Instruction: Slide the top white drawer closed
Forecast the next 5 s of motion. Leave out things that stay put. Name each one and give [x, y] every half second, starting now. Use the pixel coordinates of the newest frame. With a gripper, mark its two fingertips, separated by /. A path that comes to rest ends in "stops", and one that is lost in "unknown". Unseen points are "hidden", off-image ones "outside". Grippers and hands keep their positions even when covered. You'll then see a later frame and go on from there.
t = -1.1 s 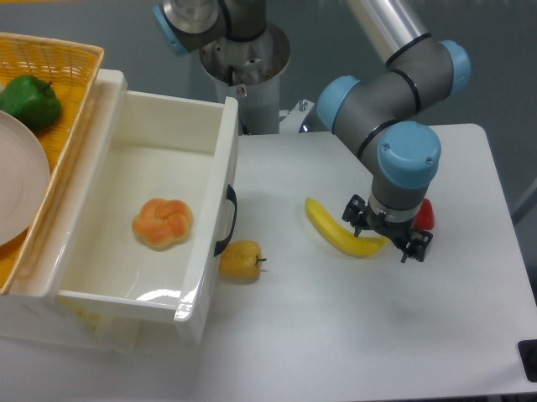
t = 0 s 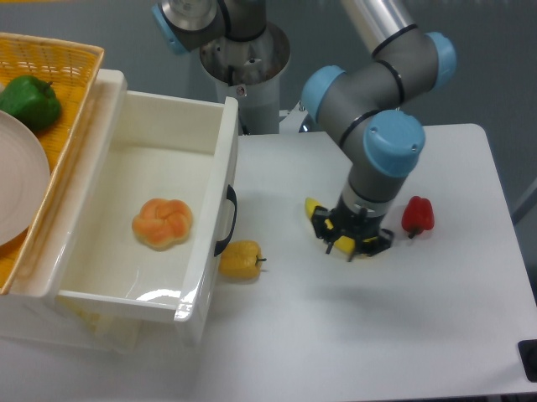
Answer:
white drawer with black handle: [148, 209] [148, 209] [148, 209] [140, 207] [132, 204] [122, 202] [101, 200] [79, 198] [59, 196] [49, 196] [49, 196]
orange knotted bread roll: [163, 223] [163, 223] [163, 223] [156, 221] [149, 219] [140, 217] [119, 214] [98, 211] [81, 209] hidden hidden
gripper: [347, 255]/[334, 250] [286, 257]/[286, 257] [251, 247]/[251, 247] [239, 232]/[239, 232] [233, 223]/[233, 223] [213, 217]/[212, 217] [198, 216]/[196, 215] [169, 214]/[167, 213] [147, 211]/[145, 210] [133, 218]/[130, 216] [191, 230]/[147, 210]

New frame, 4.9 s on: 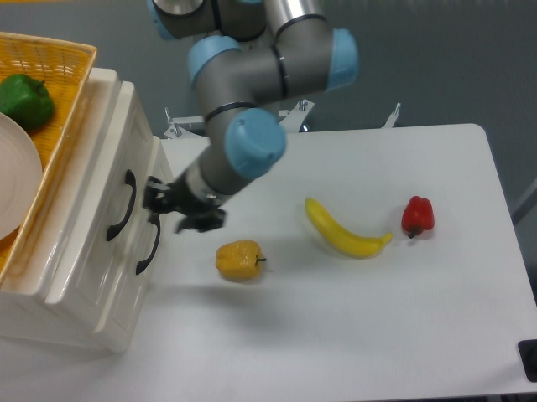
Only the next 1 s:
gripper: [178, 228]/[138, 210] [316, 234]/[266, 226] [442, 198]/[392, 193]

